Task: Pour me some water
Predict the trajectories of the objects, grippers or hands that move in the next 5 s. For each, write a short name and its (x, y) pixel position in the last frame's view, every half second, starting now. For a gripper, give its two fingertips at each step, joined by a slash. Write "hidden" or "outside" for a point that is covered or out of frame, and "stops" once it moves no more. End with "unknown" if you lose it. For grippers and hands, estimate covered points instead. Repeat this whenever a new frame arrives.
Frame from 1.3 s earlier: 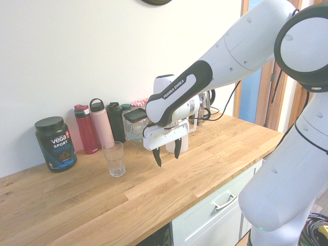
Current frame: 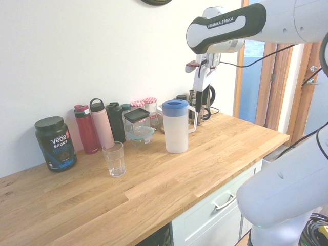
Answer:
translucent pitcher with blue lid: (177, 126) (177, 126) (174, 125) (173, 125) (174, 126) (174, 126) (165, 128) (153, 130) (142, 133) (143, 137) (146, 140)
white gripper with black fingers: (198, 113)/(204, 105) (194, 117)/(202, 110) (184, 121)/(193, 114) (181, 122)/(189, 115) (184, 120)/(189, 116) (187, 118)/(189, 116) (177, 118)/(179, 116) (165, 119)/(167, 117) (153, 119)/(155, 117) (153, 121)/(154, 119) (153, 123)/(154, 121)

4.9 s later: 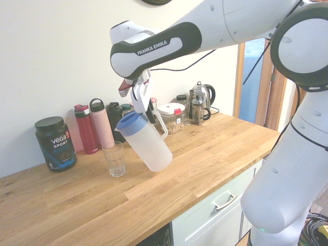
translucent pitcher with blue lid: (146, 140) (147, 140) (148, 141) (146, 140) (143, 140) (144, 136) (158, 129) (171, 122) (174, 123) (175, 125) (175, 125)
white gripper with black fingers: (153, 123)/(155, 121) (151, 123)/(153, 121) (149, 124)/(151, 121) (146, 124)/(148, 122) (144, 124)/(145, 122) (149, 120)/(150, 118) (168, 116)/(170, 114) (183, 112)/(185, 111) (186, 114)/(188, 113) (186, 117)/(190, 114) (185, 115)/(192, 111)

